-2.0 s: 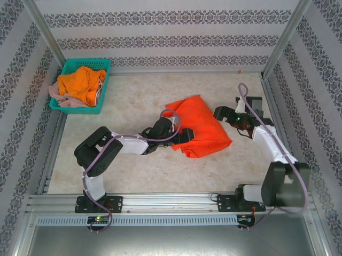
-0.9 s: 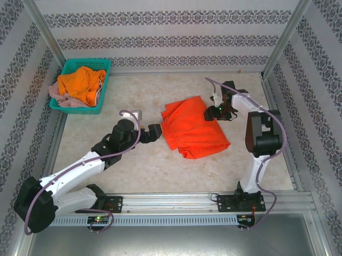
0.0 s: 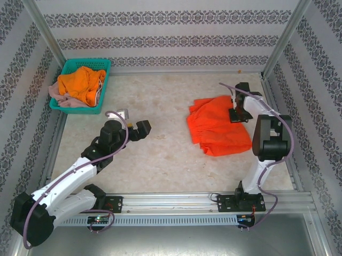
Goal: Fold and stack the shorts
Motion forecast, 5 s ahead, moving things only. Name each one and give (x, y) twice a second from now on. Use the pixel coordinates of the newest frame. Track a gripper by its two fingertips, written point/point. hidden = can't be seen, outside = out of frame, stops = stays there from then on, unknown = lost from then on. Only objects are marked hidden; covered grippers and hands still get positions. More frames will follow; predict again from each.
red shorts: (220, 126) (247, 126) (254, 127) stops
orange drawstring shorts: (82, 85) (82, 85) (82, 85) (82, 85) (82, 86) (83, 85) (86, 75) (95, 44) (108, 52) (92, 56) (96, 72)
dusty pink shorts: (74, 93) (74, 93) (74, 93) (74, 93) (74, 93) (74, 93) (78, 89) (91, 74) (99, 81) (95, 85) (100, 103)
robot's left gripper: (132, 124)/(148, 122) (126, 125)/(142, 121) (113, 120)/(129, 113) (72, 94)/(87, 81) (80, 86)/(94, 80) (88, 96)/(92, 95) (83, 72)/(83, 72) (86, 28)/(86, 28) (90, 29)/(90, 29) (47, 32)/(48, 31) (75, 60)/(92, 54)
robot's right gripper: (238, 121)/(238, 121) (269, 121)/(269, 121) (269, 119)/(283, 118) (225, 93)/(245, 93) (209, 108)/(227, 106) (209, 115)/(227, 114) (210, 109)/(228, 108) (212, 109)/(230, 109) (208, 109)/(224, 109) (201, 109)/(216, 108) (195, 114)/(212, 113)

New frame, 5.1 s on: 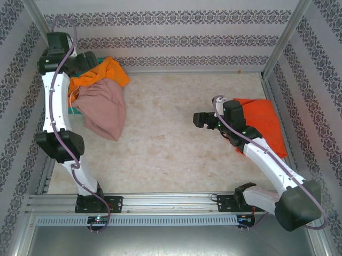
orange drawstring shorts: (98, 76) (98, 76) (98, 76) (97, 70) (106, 57) (136, 68) (159, 102) stops
dusty pink shorts: (102, 107) (102, 107) (102, 107) (102, 107) (102, 107) (102, 108) (102, 109) (102, 109) (101, 107) (98, 99) (81, 53)
robot's left gripper: (74, 68)/(92, 61) (79, 75)/(95, 69) (90, 78)/(95, 75) (91, 63)/(91, 63) (73, 2)/(73, 2) (150, 3)/(154, 3) (98, 58)/(120, 54) (76, 104)/(93, 94) (85, 106)/(97, 98) (90, 87)/(90, 87) (49, 9)/(49, 9)
robot's right gripper: (195, 115)/(212, 114) (195, 122)/(211, 121) (194, 124)/(211, 124) (194, 126)/(211, 124) (197, 117)/(214, 116) (212, 112)/(230, 113) (212, 117)/(229, 118) (209, 120)/(226, 121) (209, 121)/(226, 122) (210, 121)/(226, 122) (207, 117)/(223, 118)

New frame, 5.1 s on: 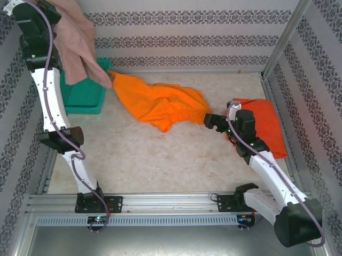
orange drawstring shorts: (159, 101) (159, 101) (159, 101) (159, 101) (159, 99) (158, 89) (174, 112) (181, 123) (180, 123) (175, 116) (166, 103)
dusty pink shorts: (76, 42) (83, 79) (85, 84) stops
robot's left gripper: (44, 4)/(44, 4) (50, 38)/(62, 26) (90, 53)/(108, 44) (107, 108)/(122, 100) (102, 111)/(117, 102) (95, 103)/(111, 95) (116, 108)/(127, 102) (162, 143)/(172, 147) (159, 148)/(167, 151) (157, 148)/(157, 148) (117, 75)/(117, 75)
robot's right gripper: (207, 115)/(223, 116) (202, 115)/(217, 116) (173, 123)/(189, 116) (158, 132)/(168, 122) (164, 124)/(164, 124) (177, 57)/(177, 57) (202, 97)/(203, 97) (206, 100)/(207, 101) (206, 102)/(207, 102) (207, 101)/(207, 101) (208, 85)/(208, 85)

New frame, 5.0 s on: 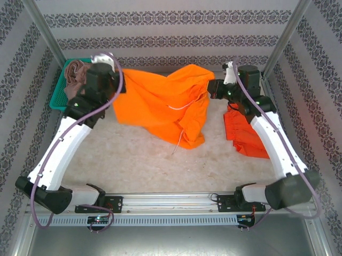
orange drawstring shorts: (166, 103) (139, 70) (146, 85) (157, 111) (163, 119) stops
robot's left gripper: (116, 73)/(116, 73) (70, 17)/(70, 17) (62, 1)/(62, 1) (121, 54)/(138, 54) (112, 75)/(131, 71) (137, 146)/(152, 141) (128, 150)/(141, 142) (124, 150)/(137, 142) (123, 155)/(136, 146) (113, 157)/(126, 147) (117, 172)/(126, 162)
robot's right gripper: (208, 84)/(208, 84) (190, 74)/(190, 74) (213, 68)/(213, 67) (208, 80)/(219, 87) (198, 97)/(211, 103) (193, 117)/(206, 122) (197, 134)/(209, 140) (193, 99)/(205, 105) (200, 96)/(209, 104) (201, 88)/(211, 98) (207, 88)/(218, 96)

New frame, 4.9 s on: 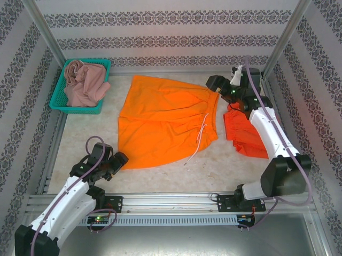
orange drawstring shorts: (164, 121) (164, 119) (164, 117) (164, 116) (164, 116) (164, 115) (157, 118) (152, 120) (152, 120) (155, 118) (156, 119)
robot's left gripper: (115, 170)/(125, 160) (119, 170)/(126, 162) (122, 157)/(122, 157) (113, 142)/(113, 142) (115, 144)/(115, 144) (115, 141)/(115, 141) (103, 120)/(103, 120) (97, 100)/(97, 100) (113, 80)/(113, 80) (120, 75)/(128, 69) (116, 98)/(130, 88)
robot's right gripper: (208, 82)/(218, 90) (207, 96)/(218, 104) (201, 106)/(214, 108) (201, 145)/(208, 130) (207, 149)/(210, 137) (207, 142)/(208, 141) (205, 138)/(205, 137) (207, 140)/(207, 140) (210, 131)/(210, 130) (209, 117)/(219, 114) (188, 111)/(203, 112)

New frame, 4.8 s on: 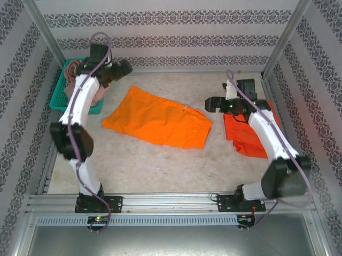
orange drawstring shorts: (156, 119) (156, 119) (157, 124) (151, 127) (151, 127) (150, 126) (150, 126) (150, 126) (151, 127) (165, 127) (198, 124)
robot's left gripper: (112, 80)/(128, 70) (124, 121)/(136, 110) (117, 138)/(130, 128) (118, 112)/(130, 104) (188, 123)/(190, 123) (183, 133)/(183, 133) (182, 133)/(182, 133) (182, 133)/(182, 133) (182, 132)/(182, 132) (157, 116)/(169, 114) (144, 127)/(160, 124)
robot's right gripper: (207, 105)/(223, 106) (183, 123)/(196, 128) (190, 120)/(204, 126) (197, 107)/(213, 108) (209, 115)/(223, 119) (198, 125)/(209, 130) (191, 127)/(202, 132) (190, 127)/(199, 131) (191, 127)/(194, 129) (213, 123)/(214, 123) (239, 109)/(240, 109)

